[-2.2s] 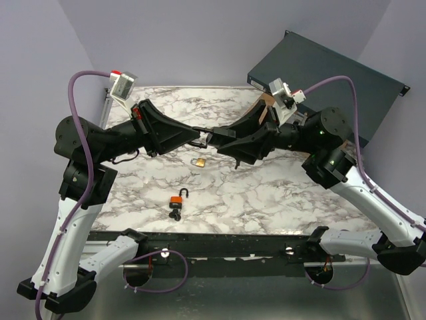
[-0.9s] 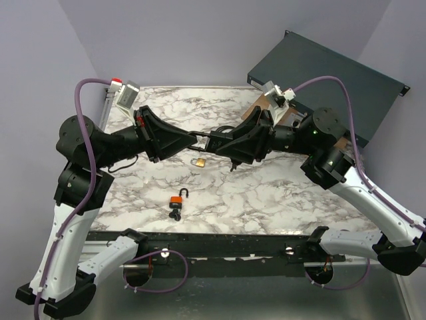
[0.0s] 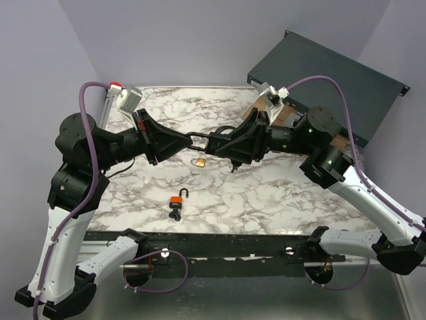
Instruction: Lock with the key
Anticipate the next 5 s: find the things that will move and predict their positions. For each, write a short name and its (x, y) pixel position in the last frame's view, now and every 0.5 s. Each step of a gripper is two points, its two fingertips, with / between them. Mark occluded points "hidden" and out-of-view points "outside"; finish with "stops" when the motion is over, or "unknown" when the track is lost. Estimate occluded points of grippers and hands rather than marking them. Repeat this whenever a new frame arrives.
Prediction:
black padlock: (210, 143) (209, 143) (208, 143) (208, 143) (208, 142) (206, 140) (206, 137) (207, 133) (210, 132) (214, 133) (216, 135)
bunch of black-headed keys: (236, 162) (234, 162) (234, 161) (234, 161) (234, 161) (232, 159) (232, 156) (234, 153) (237, 152) (240, 154) (241, 157)
robot's left gripper: (193, 138)/(194, 139) (195, 137)/(196, 139) (192, 136)/(195, 139) (187, 134)/(191, 137) (191, 137)/(192, 138) (191, 135)/(192, 136) (194, 134)/(195, 134) (197, 132)/(197, 132) (199, 131)/(199, 131) (206, 131)/(206, 132) (208, 130)/(208, 131)
robot's right gripper: (215, 151)/(215, 144) (213, 151)/(213, 145) (213, 151)/(213, 146) (213, 150)/(213, 145) (212, 150)/(213, 144) (210, 148)/(210, 144) (209, 143)/(210, 138) (208, 139)/(210, 134) stops

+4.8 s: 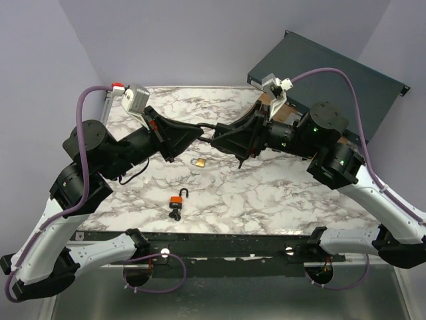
black padlock: (217, 135) (213, 136) (210, 138) (210, 140) (209, 142) (202, 145) (204, 143) (210, 136) (215, 135) (214, 135) (210, 145)
bunch of black-headed keys: (242, 157) (240, 157) (237, 159) (237, 161) (231, 164) (208, 168) (201, 169) (214, 166) (225, 165) (230, 165) (239, 173)
robot's left gripper: (208, 132)/(208, 132) (203, 132)/(203, 133) (199, 136)/(202, 137) (200, 136)/(200, 136) (200, 133)/(200, 134) (194, 126)/(195, 126) (202, 123)/(202, 124) (204, 112)/(204, 112) (211, 112)/(211, 112) (209, 114)/(210, 114) (198, 132)/(199, 132)
robot's right gripper: (207, 140)/(210, 134) (205, 141)/(208, 136) (203, 147)/(207, 141) (204, 147)/(208, 141) (206, 155)/(212, 136) (213, 160)/(216, 136) (211, 157)/(212, 132) (215, 155)/(213, 133) (213, 148)/(211, 134) (213, 144)/(212, 136) (215, 153)/(216, 146)

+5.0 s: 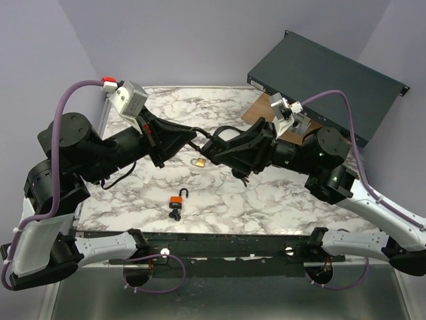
black padlock: (210, 145) (210, 149) (208, 147) (205, 146) (203, 138) (199, 135) (200, 135) (202, 132) (206, 139) (206, 143) (207, 144)
bunch of black-headed keys: (239, 173) (232, 173) (227, 169) (225, 168) (224, 160) (222, 154) (223, 153) (227, 151) (230, 162) (232, 164) (233, 165)
robot's left gripper: (198, 131)/(199, 132) (198, 138)/(199, 138) (194, 134)/(195, 135) (193, 134)/(193, 134) (192, 130)/(193, 131) (188, 129)/(189, 129) (190, 130)/(191, 131) (192, 128)/(193, 128) (200, 135)/(201, 135) (200, 141)/(201, 141) (202, 139)/(203, 140)
robot's right gripper: (215, 153)/(216, 145) (215, 158)/(217, 152) (210, 155)/(212, 150) (206, 152)/(209, 147) (204, 141)/(208, 136) (199, 135)/(203, 130) (198, 137)/(202, 131) (199, 134)/(203, 128) (197, 140)/(201, 135) (197, 146)/(202, 141) (197, 144)/(203, 138)

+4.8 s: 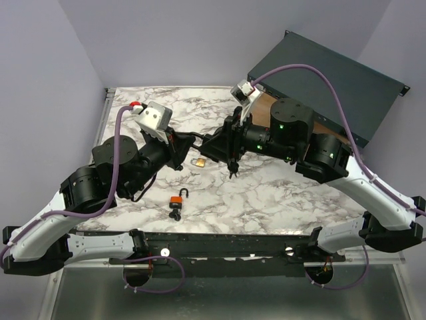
black padlock: (206, 145) (208, 142) (207, 135) (202, 139) (205, 152) (211, 162) (216, 172) (211, 182) (201, 170) (198, 156) (202, 146)
bunch of black-headed keys: (232, 165) (234, 165) (230, 156) (225, 157) (231, 169) (234, 177) (238, 185) (226, 203) (216, 186) (212, 171) (212, 168)
robot's left gripper: (201, 141)/(201, 141) (204, 138)/(205, 138) (204, 132)/(205, 133) (196, 132)/(197, 132) (199, 147)/(199, 147) (211, 161)/(212, 164) (213, 169)/(214, 171) (215, 179)/(215, 181) (205, 162)/(206, 163) (196, 145)/(197, 146) (204, 137)/(205, 138)
robot's right gripper: (197, 145)/(202, 140) (199, 141)/(204, 136) (197, 131)/(203, 126) (191, 131)/(196, 125) (197, 151)/(201, 145) (208, 165)/(209, 158) (210, 170)/(211, 163) (216, 167)/(224, 143) (219, 179)/(227, 152) (226, 160)/(222, 138) (225, 157)/(214, 141)

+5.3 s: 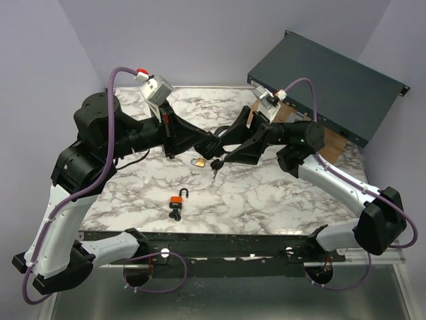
black padlock: (204, 143) (205, 140) (204, 140) (204, 141) (207, 147) (208, 150) (201, 144) (209, 153) (234, 168) (242, 173) (242, 174)
bunch of black-headed keys: (217, 165) (216, 163) (220, 162) (223, 165) (227, 170) (228, 174) (228, 178) (244, 163) (254, 163) (254, 166) (251, 168)
robot's left gripper: (207, 133)/(208, 134) (207, 130)/(208, 131) (206, 129)/(207, 130) (204, 128)/(205, 129) (207, 134)/(208, 134) (209, 139)/(209, 139) (200, 135)/(200, 136) (209, 142)/(210, 142) (237, 161)/(238, 161) (243, 166)/(244, 166) (241, 165)/(245, 164)
robot's right gripper: (223, 158)/(214, 144) (217, 155)/(213, 148) (216, 151)/(216, 150) (219, 153)/(219, 153) (223, 159)/(223, 158) (225, 162)/(225, 162) (225, 170)/(225, 170) (243, 148)/(243, 148) (256, 150)/(256, 150) (256, 155)/(256, 155) (254, 157)/(254, 158)

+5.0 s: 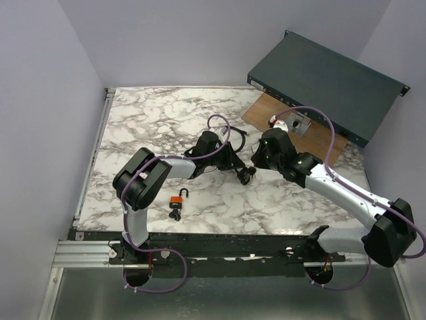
bunch of black-headed keys: (252, 168) (247, 171) (240, 170) (235, 170) (231, 171) stops
orange padlock with keys: (177, 203) (177, 203) (177, 203) (177, 203) (177, 203) (177, 203) (177, 203) (179, 202) (188, 201) stops
robot's left gripper: (242, 166)/(244, 165) (235, 166)/(240, 165) (221, 161)/(232, 159) (202, 153)/(215, 151) (191, 169)/(205, 167) (180, 176)/(193, 172) (165, 198)/(179, 189) (173, 204)/(187, 195) (181, 199)/(196, 191) (155, 179)/(171, 166) (152, 176)/(168, 164)
robot's right gripper: (254, 157)/(254, 157) (250, 160)/(250, 160) (242, 159)/(243, 159) (235, 158)/(235, 158) (232, 158)/(238, 159) (229, 156)/(239, 157) (227, 165)/(239, 166) (230, 165)/(242, 166) (224, 170)/(238, 170) (187, 200)/(200, 187) (176, 206)/(189, 190)

